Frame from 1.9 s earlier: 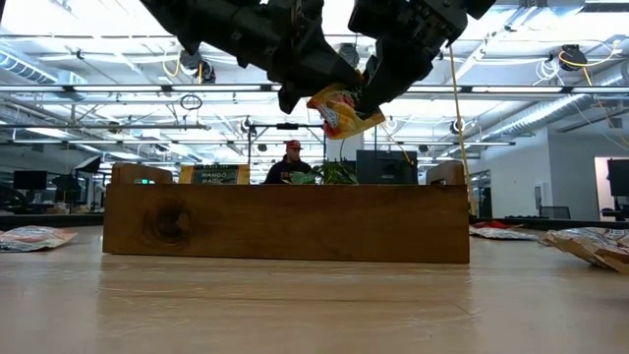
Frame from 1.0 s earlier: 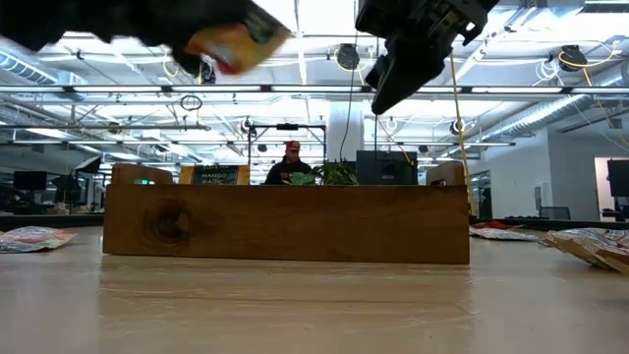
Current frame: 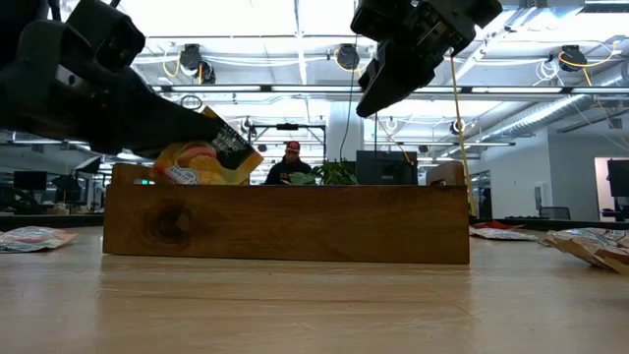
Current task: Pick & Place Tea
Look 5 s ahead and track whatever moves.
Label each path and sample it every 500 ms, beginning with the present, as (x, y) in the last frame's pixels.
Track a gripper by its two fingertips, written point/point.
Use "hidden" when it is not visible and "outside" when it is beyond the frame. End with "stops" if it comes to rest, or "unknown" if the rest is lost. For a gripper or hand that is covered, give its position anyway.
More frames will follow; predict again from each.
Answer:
yellow mango tea packet: (207, 157) (198, 182) (197, 188) (197, 188) (196, 189) (195, 192) (194, 195) (197, 198) (202, 203) hidden hidden
robot's left gripper: (222, 124)/(222, 123) (224, 129)/(221, 122) (229, 72)/(225, 52) (213, 47)/(213, 46) (217, 141)/(217, 141) (187, 205)/(187, 205) (187, 211)/(186, 210) (217, 228)/(217, 228) (239, 212)/(239, 212) (191, 221)/(191, 221) (196, 236)/(196, 236)
robot's right gripper: (355, 118)/(355, 118) (352, 115)/(352, 115) (364, 126)/(364, 126) (391, 153)/(391, 153) (410, 93)/(410, 93) (415, 99)/(415, 99) stops

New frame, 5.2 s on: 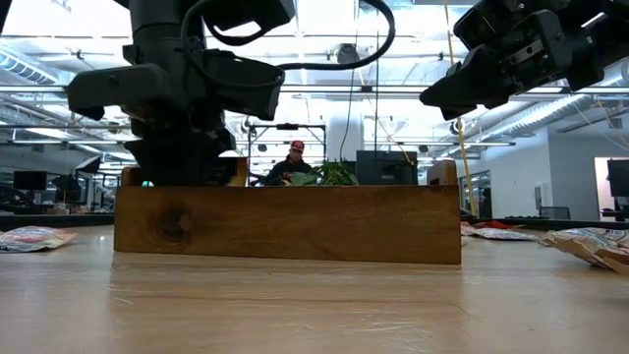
yellow mango tea packet: (32, 239) (32, 239) (32, 239) (32, 239) (32, 239) (32, 239) (31, 239) (27, 239) (101, 189) (194, 126) (288, 63)
robot's left gripper: (203, 236)/(202, 236) (219, 227)/(219, 227) (222, 221)/(222, 221) (230, 187)/(230, 187) (223, 156)/(222, 156) (108, 126)/(110, 128) (41, 219)/(26, 227) (34, 258)/(25, 264) (63, 225)/(63, 225) (245, 25)/(245, 25) (291, 54)/(292, 54)
robot's right gripper: (415, 100)/(415, 100) (415, 100)/(415, 100) (415, 100)/(415, 100) (415, 100)/(415, 100) (415, 100)/(415, 100) (415, 101)/(415, 101) (418, 107)/(418, 107) (419, 109)/(419, 109) (420, 110)/(420, 110) (384, 90)/(384, 90) (334, 75)/(334, 84)

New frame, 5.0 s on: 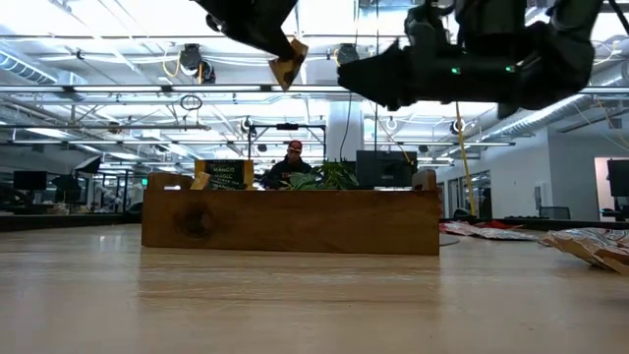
yellow mango tea packet: (288, 63) (299, 63) (299, 66) (298, 68) (296, 69) hidden hidden hidden hidden hidden (346, 134)
robot's left gripper: (291, 54)/(292, 54) (301, 55)/(302, 55) (300, 56)/(301, 56) (299, 58)/(300, 58) (293, 56)/(298, 58) (288, 72)/(288, 72) (289, 90)/(289, 90) (286, 94)/(288, 94) (285, 95)/(287, 96) (297, 93)/(299, 93) (317, 75)/(318, 72)
robot's right gripper: (334, 75)/(334, 84) (303, 59)/(304, 71) (298, 70)/(303, 81) (302, 81)/(307, 87) (321, 108)/(321, 108) (341, 132)/(341, 131) (342, 191)/(339, 188) (327, 245)/(321, 237) (328, 243)/(328, 243) (329, 187)/(329, 187) (362, 149)/(362, 149)

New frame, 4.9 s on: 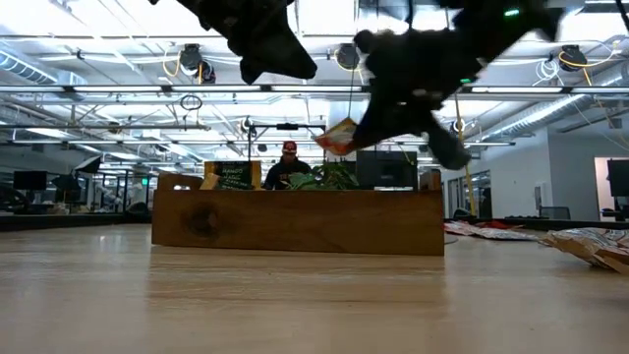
yellow mango tea packet: (339, 137) (368, 123) (365, 113) (360, 112) (359, 111) (347, 103) (286, 94) (227, 144) (222, 148) (228, 166) (227, 184)
robot's left gripper: (317, 76)/(318, 73) (343, 75)/(346, 66) (351, 112)/(365, 79) (361, 97)/(370, 72) (368, 112)/(376, 89) (368, 96)/(368, 95) (295, 67)/(295, 67) (225, 124)/(224, 124) (221, 123)/(221, 123) (231, 148)/(231, 148) (238, 142)/(233, 135)
robot's right gripper: (351, 150)/(351, 150) (382, 139)/(382, 139) (377, 127)/(377, 127) (374, 129)/(374, 129) (371, 127)/(371, 127) (372, 127)/(372, 126) (403, 104)/(402, 99) (418, 74)/(418, 73) (413, 82)/(413, 80) stops

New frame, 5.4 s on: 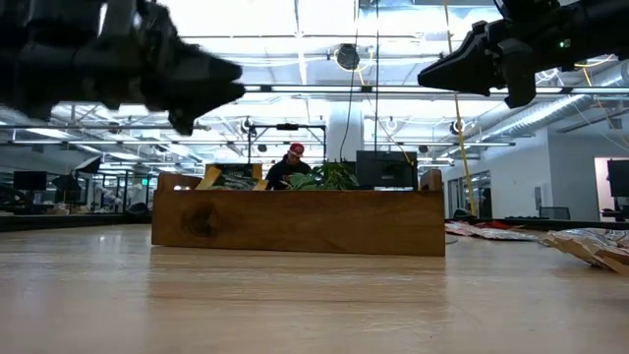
wooden box: (298, 217) (298, 217) (298, 217) (295, 217) (294, 217) (295, 216) (291, 216) (287, 216) stops
robot's left gripper: (248, 85)/(244, 69) (228, 148)/(228, 148) (224, 201)/(224, 201) (218, 211)/(218, 211) (218, 244)/(218, 244) (219, 225)/(219, 225) (218, 222)/(218, 222) (226, 170)/(224, 170) (81, 149)/(76, 141) outside outside

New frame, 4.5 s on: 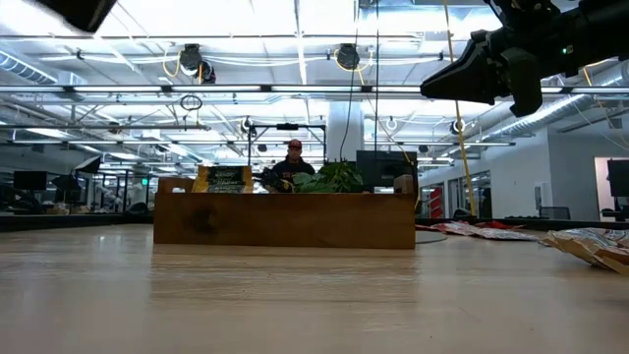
yellow mango tea packet: hidden hidden hidden hidden hidden hidden (214, 167) (215, 175) (217, 189) (220, 198) (222, 200)
robot's left gripper: outside outside outside outside outside (173, 154)/(173, 154) (237, 152)/(238, 152) (234, 192)/(235, 192) (234, 191)/(234, 191) (227, 201)/(236, 202) (229, 182)/(253, 186)

